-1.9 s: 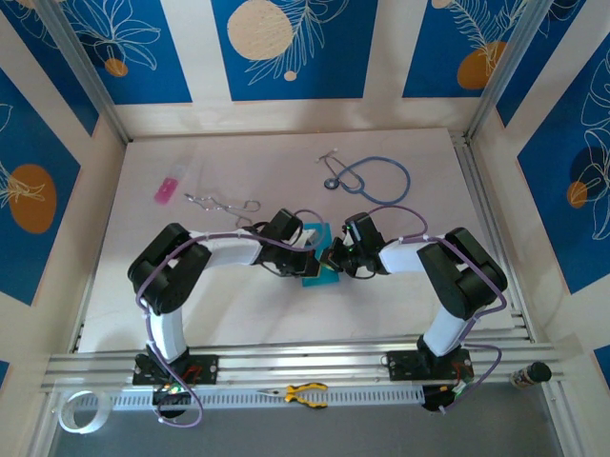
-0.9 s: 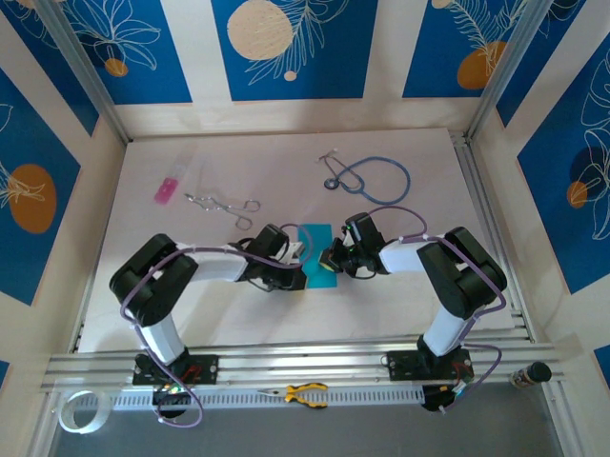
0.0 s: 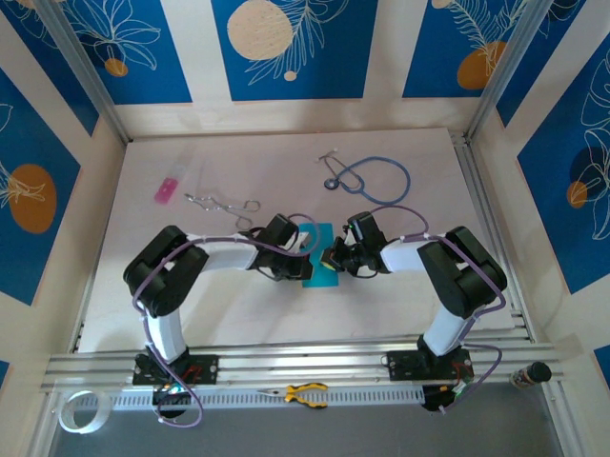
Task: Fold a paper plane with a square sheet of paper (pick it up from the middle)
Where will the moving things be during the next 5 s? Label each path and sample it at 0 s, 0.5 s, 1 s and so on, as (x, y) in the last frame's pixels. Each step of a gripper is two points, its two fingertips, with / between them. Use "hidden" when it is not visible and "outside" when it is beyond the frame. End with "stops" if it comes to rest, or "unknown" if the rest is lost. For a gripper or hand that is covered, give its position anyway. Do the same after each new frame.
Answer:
robot's left gripper: (310, 278)/(311, 278) (311, 280)/(311, 280) (311, 280)/(311, 280) (312, 279)/(312, 279) (312, 279)/(312, 279) (312, 279)/(312, 279) (311, 280)/(311, 280) (310, 280)/(310, 280) (316, 272)/(317, 272) (322, 271)/(323, 271) (314, 280)/(316, 280)
robot's right gripper: (323, 260)/(324, 260) (321, 264)/(321, 264) (317, 269)/(317, 269) (332, 257)/(332, 257) (330, 242)/(330, 242) (333, 254)/(334, 254) (333, 253)/(333, 253) (328, 259)/(328, 259) stops

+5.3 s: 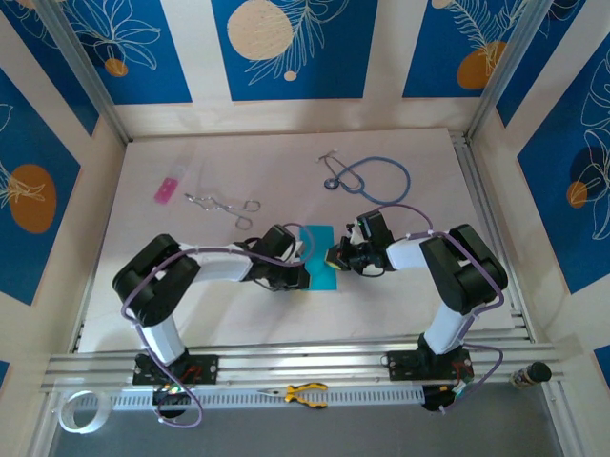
teal folded paper: (317, 258) (318, 258) (318, 258) (317, 259) (317, 259) (317, 259) (316, 259) (317, 259) (317, 259) (319, 257) (329, 253)
robot's left gripper: (306, 287)/(308, 287) (307, 267)/(310, 267) (308, 265)/(310, 265) (306, 272)/(307, 272) (307, 272)/(307, 272) (307, 272)/(307, 272) (307, 272)/(307, 272) (307, 272)/(307, 272) (307, 272)/(307, 272) (305, 272)/(309, 272) (283, 245)/(299, 245)
robot's right gripper: (327, 260)/(328, 260) (327, 259)/(328, 260) (328, 251)/(330, 252) (327, 278)/(336, 282) (329, 281)/(339, 286) (322, 274)/(332, 280) (320, 259)/(331, 267) (319, 255)/(328, 260) (321, 252)/(326, 255) (324, 255)/(325, 256) (337, 242)/(338, 242)

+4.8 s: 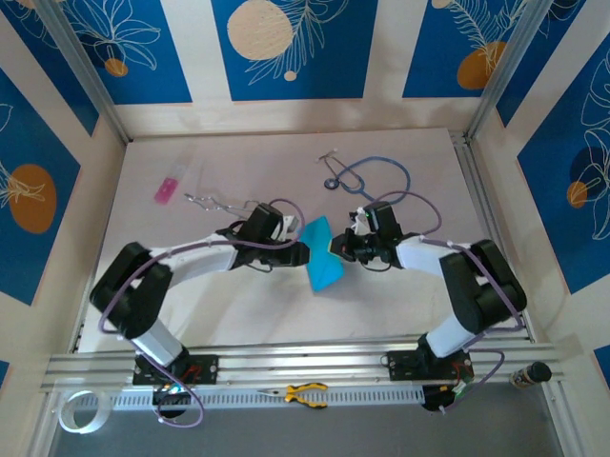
teal folded paper: (321, 254) (341, 251) (364, 248) (348, 257) (333, 262) (327, 262) stops
robot's left gripper: (296, 259)/(308, 259) (262, 243)/(285, 243) (242, 238)/(274, 237) (215, 240)/(249, 234) (208, 243)/(242, 236) (261, 247)/(281, 245) (290, 257)/(304, 253) (299, 261)/(311, 258) (301, 266)/(310, 263) stops
robot's right gripper: (330, 249)/(330, 249) (348, 245)/(348, 245) (367, 239)/(368, 239) (353, 249)/(354, 249) (310, 259)/(320, 255) (344, 253)/(347, 254) (344, 260)/(344, 260) (341, 262)/(341, 262) stops

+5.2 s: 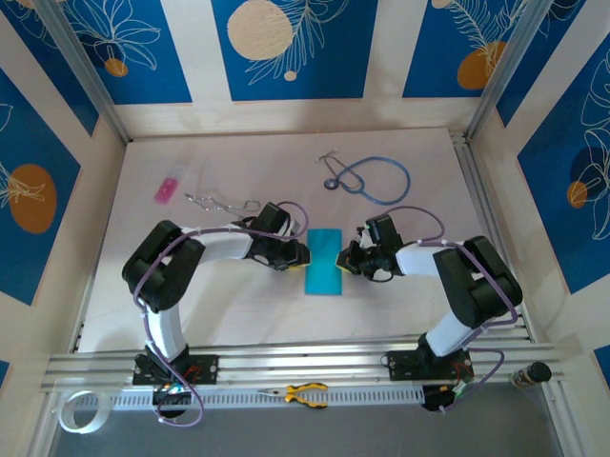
robot's left gripper: (302, 266)/(309, 264) (304, 266)/(310, 264) (306, 266)/(311, 264) (306, 266)/(310, 264) (307, 265)/(313, 262) (306, 264)/(313, 260) (306, 259)/(312, 256) (308, 259)/(309, 258) (303, 259)/(304, 259) (297, 257)/(297, 257) (297, 257)/(297, 257)
robot's right gripper: (338, 264)/(338, 264) (337, 263)/(338, 263) (337, 263)/(338, 263) (337, 263)/(337, 263) (337, 263)/(337, 263) (337, 263)/(337, 263) (337, 263)/(337, 263) (337, 263)/(337, 263) (326, 257)/(337, 260) (295, 282)/(307, 270) (294, 289)/(304, 274)

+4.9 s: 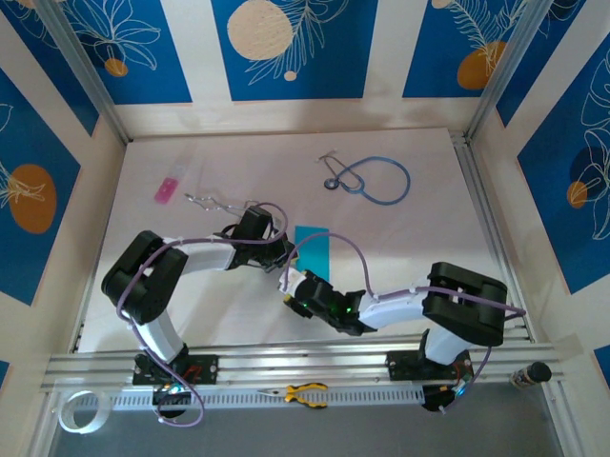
robot's left gripper: (297, 257)/(297, 256) (297, 257)/(297, 257) (296, 257)/(297, 257) (290, 258)/(295, 255) (281, 248)/(292, 242) (304, 221)/(311, 219) (306, 242)/(311, 241) stops
robot's right gripper: (292, 291)/(302, 275) (297, 284)/(303, 276) (300, 281)/(302, 279) (301, 276)/(302, 276) (305, 272)/(306, 272) (308, 276)/(309, 276) (305, 281)/(305, 281) (304, 276)/(304, 276) (310, 271)/(310, 270) stops

